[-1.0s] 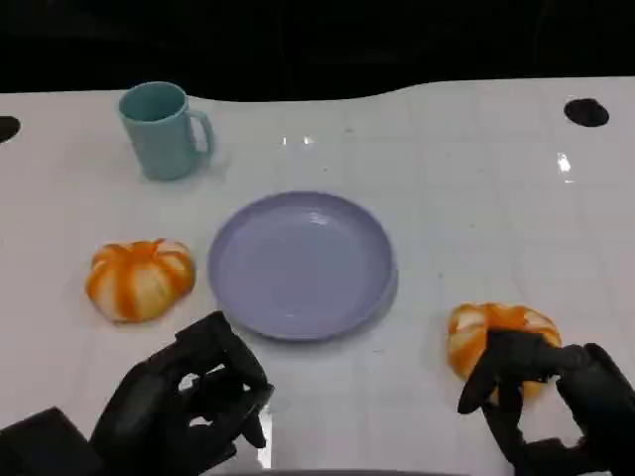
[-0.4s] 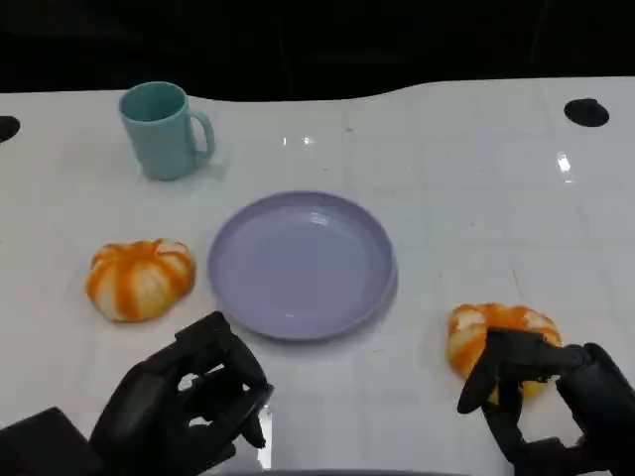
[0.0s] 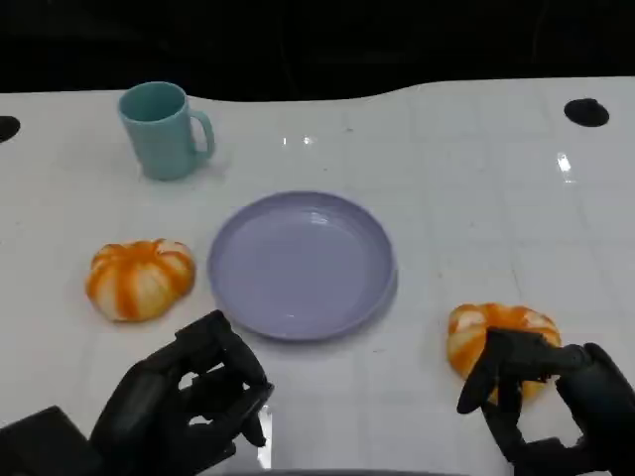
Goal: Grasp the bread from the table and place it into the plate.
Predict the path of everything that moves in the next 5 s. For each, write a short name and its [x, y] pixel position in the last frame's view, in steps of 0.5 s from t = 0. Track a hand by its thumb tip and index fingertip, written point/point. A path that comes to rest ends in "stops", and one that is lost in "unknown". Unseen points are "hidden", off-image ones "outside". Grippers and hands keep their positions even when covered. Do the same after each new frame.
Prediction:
orange striped bread roll: [504, 351] [504, 351] [504, 351] [504, 351] [504, 351] [502, 350] [493, 341] [487, 316] [481, 291] [447, 245] [373, 237]
left robot hand: [271, 387]/[263, 387] [272, 387]/[264, 387] [272, 387]/[264, 387] [280, 391]/[272, 389] [285, 393]/[276, 391] [289, 394]/[280, 392] [291, 394]/[281, 393] [291, 396]/[281, 395] [291, 397]/[282, 396] [292, 401]/[283, 399] [292, 408]/[283, 406]
right robot hand: [485, 401]/[461, 410] [481, 377]/[446, 340] [497, 408]/[458, 294] [509, 411]/[461, 291] [506, 404]/[457, 298] [497, 395]/[459, 311] [480, 368]/[450, 308] [471, 345]/[447, 289] [462, 322]/[444, 270] [429, 290]/[415, 238] [358, 278]/[342, 228]

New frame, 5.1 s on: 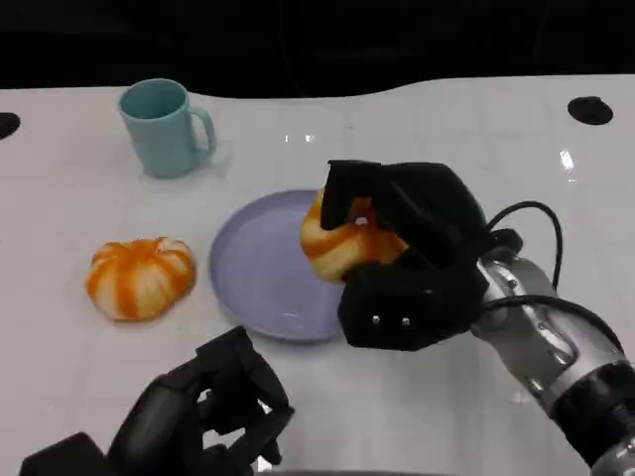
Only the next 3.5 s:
orange striped bread roll: [358, 235] [323, 252] [280, 280] stops
left robot hand: [292, 410]/[283, 408] [293, 412]/[284, 410] [294, 411]/[285, 409] [295, 407]/[287, 406] [295, 402]/[286, 401] [288, 399]/[279, 397] [278, 398]/[269, 396] [276, 396]/[267, 394]
right robot hand: [343, 276]/[327, 226] [320, 274]/[291, 210] [314, 264]/[284, 186] [349, 291]/[317, 215] [422, 340]/[388, 316] [471, 380]/[444, 381] [484, 387]/[458, 389] [484, 384]/[459, 385]

